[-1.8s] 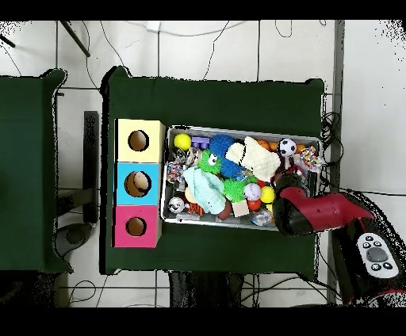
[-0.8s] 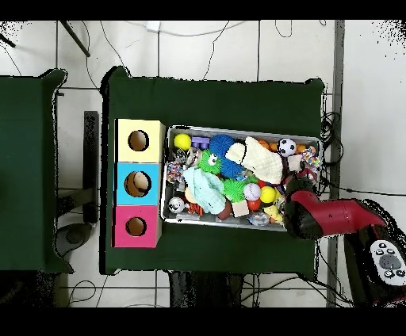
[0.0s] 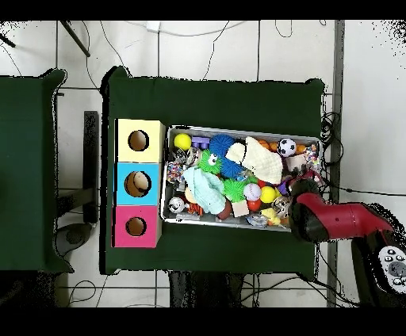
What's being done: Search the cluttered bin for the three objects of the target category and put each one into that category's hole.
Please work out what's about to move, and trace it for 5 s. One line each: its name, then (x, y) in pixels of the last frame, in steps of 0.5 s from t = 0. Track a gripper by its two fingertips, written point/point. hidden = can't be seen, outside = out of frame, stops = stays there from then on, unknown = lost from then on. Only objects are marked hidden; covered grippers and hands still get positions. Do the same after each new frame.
robot gripper: (289, 181)/(308, 176) (293, 180)/(312, 177) (296, 180)/(315, 178) (303, 181)/(321, 179) (303, 182)/(321, 179) (295, 179)/(314, 176) (291, 180)/(310, 177) (290, 183)/(309, 181) (291, 190)/(311, 187) (295, 197)/(315, 195) (298, 199)/(317, 197)

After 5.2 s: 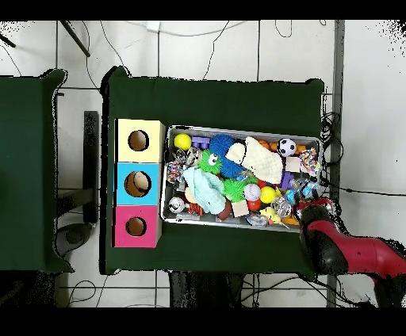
clear plastic bottle with blue label: (305, 188) (294, 185) (288, 184) (291, 184) (308, 174) (314, 160) (282, 140) (222, 136) (161, 156) (138, 190) (155, 224)
robot gripper: (297, 198)/(317, 197) (286, 194)/(304, 191) (281, 191)/(298, 189) (285, 191)/(300, 189) (302, 180)/(316, 178) (307, 164)/(322, 163) (276, 144)/(292, 142) (214, 139)/(230, 138) (153, 157)/(168, 161) (129, 187)/(144, 193) (131, 210)/(146, 224)

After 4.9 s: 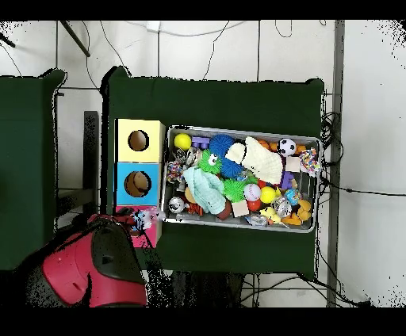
clear plastic bottle with blue label: (147, 218) (190, 246) (221, 266) hidden (223, 269) (223, 269) (223, 269) (223, 269) (223, 269) (231, 270) hidden
robot gripper: (131, 210)/(145, 223) (132, 212)/(148, 226) (146, 205)/(166, 218) (200, 176)/(223, 183) (253, 160)/(278, 163) (258, 160)/(282, 161) (231, 158)/(255, 157) (197, 158)/(221, 156) (177, 180)/(200, 178) (185, 219)/(205, 211) (186, 237)/(203, 227)

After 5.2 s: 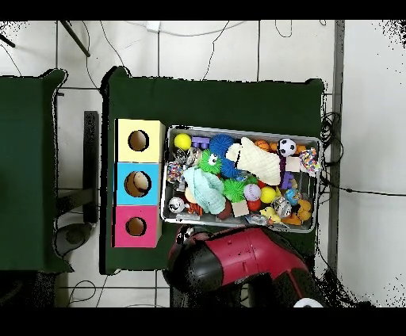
robot gripper: (185, 242)/(202, 231) (187, 249)/(203, 237) (194, 258)/(207, 245) (203, 265)/(215, 251) (209, 268)/(221, 254) (212, 271)/(223, 256) (212, 275)/(223, 260) (214, 279)/(225, 264) (216, 281)/(226, 267) (216, 284)/(227, 269) (215, 280)/(226, 265)

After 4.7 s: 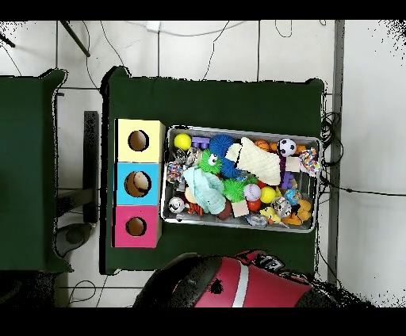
robot gripper: (216, 285)/(227, 270) (215, 277)/(225, 262) (215, 268)/(225, 252) (215, 264)/(225, 249) (216, 262)/(226, 246) (212, 260)/(222, 245) (196, 256)/(205, 240) (191, 253)/(200, 236) (194, 249)/(203, 233) (196, 243)/(205, 226) (198, 222)/(208, 206)

